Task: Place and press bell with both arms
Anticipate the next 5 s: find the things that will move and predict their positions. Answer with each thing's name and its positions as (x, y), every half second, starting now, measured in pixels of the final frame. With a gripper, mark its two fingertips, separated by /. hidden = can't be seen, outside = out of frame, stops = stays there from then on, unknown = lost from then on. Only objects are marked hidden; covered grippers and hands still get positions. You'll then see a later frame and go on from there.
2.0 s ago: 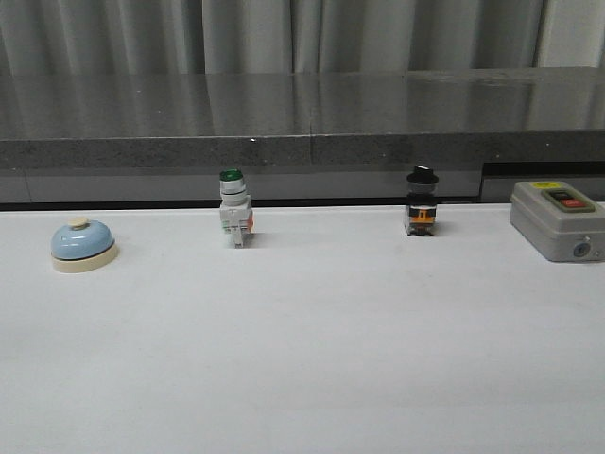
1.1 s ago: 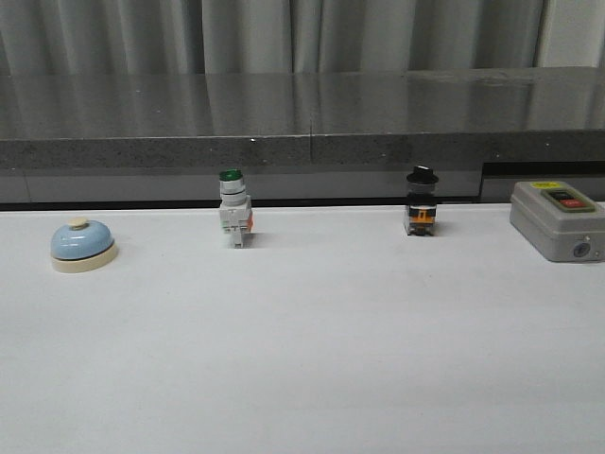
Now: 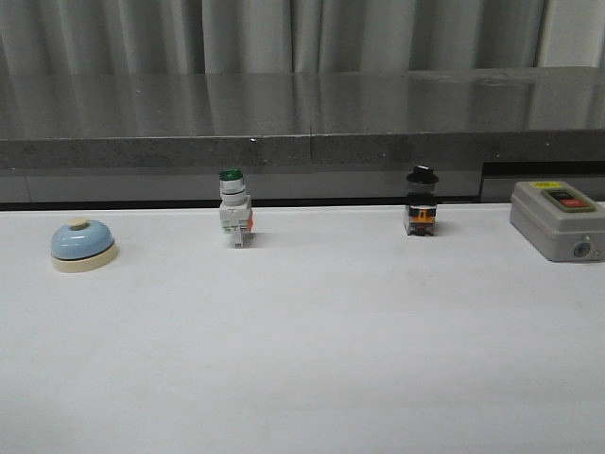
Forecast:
blue bell with cream base: (84, 246) (84, 246) (84, 246) (84, 246) (84, 246) (84, 246) (82, 246) (80, 214) (155, 174) (269, 215) (311, 276)
left gripper: outside outside (0, 85)/(22, 82) (9, 123)/(45, 120) (24, 186)/(83, 183) (40, 249)/(121, 246) (51, 253)/(113, 252) (49, 222)/(110, 223) (123, 178)/(184, 186) (238, 213)/(298, 232) (280, 273)/(339, 297)

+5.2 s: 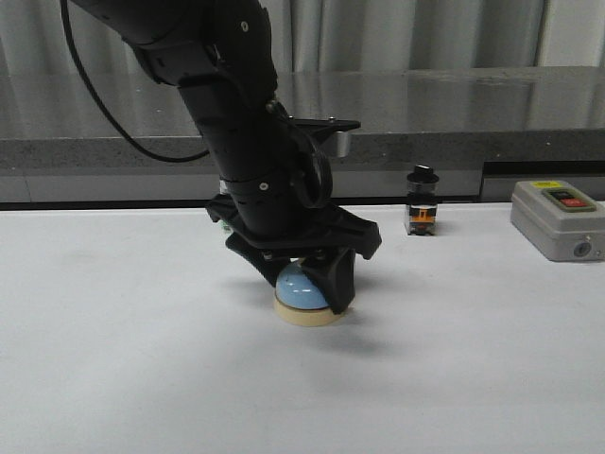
left gripper: (279, 288)/(338, 313) (273, 287)/(351, 314) (280, 150)/(367, 159) (75, 60)/(164, 52) outside outside outside outside outside outside outside

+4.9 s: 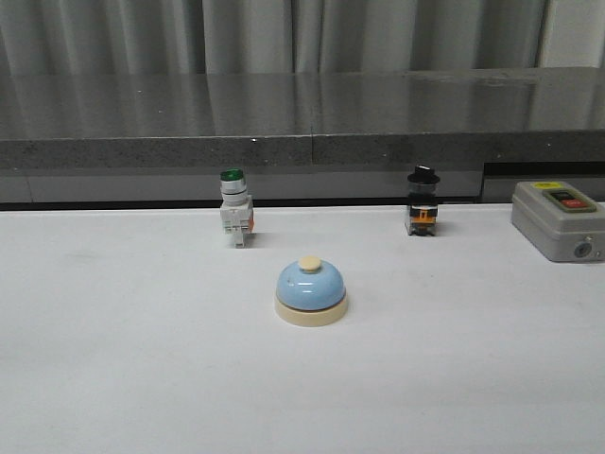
right gripper: outside outside outside outside outside outside outside (337, 226)/(345, 233) (302, 244)/(310, 251) (309, 235)/(318, 243) (378, 129)/(386, 136)

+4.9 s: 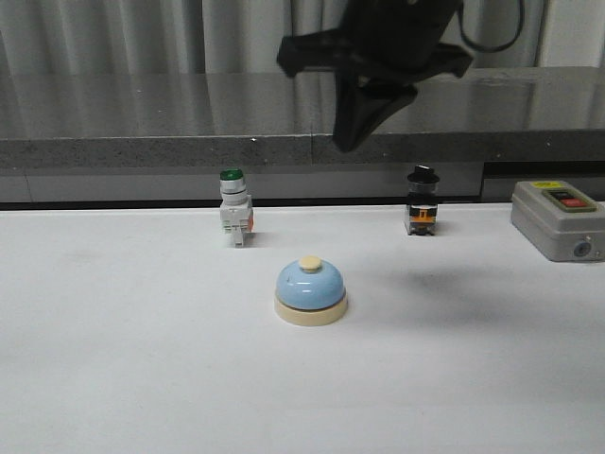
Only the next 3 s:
right gripper: (337, 145)/(346, 151) (539, 68)/(548, 76) outside outside outside outside outside

